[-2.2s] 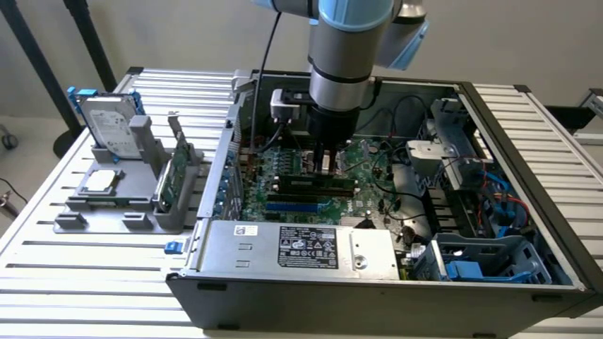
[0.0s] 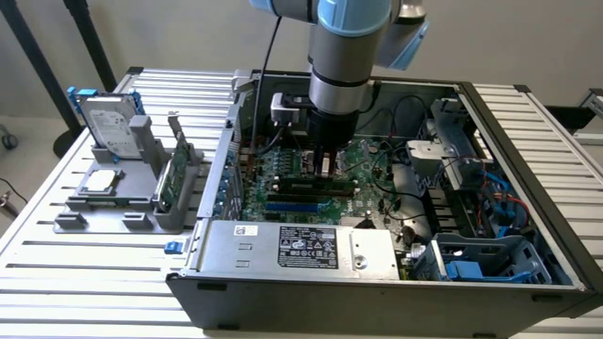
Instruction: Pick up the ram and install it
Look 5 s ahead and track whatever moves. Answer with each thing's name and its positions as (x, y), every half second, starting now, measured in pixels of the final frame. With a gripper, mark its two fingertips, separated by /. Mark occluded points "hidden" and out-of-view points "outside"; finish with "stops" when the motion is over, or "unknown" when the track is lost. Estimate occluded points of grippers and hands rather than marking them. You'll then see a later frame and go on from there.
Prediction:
gripper: (319, 188)/(319, 190) (319, 189)/(319, 190) (319, 186)/(319, 191) (320, 181)/(320, 186) (320, 176)/(320, 181) (320, 178)/(320, 178) stops

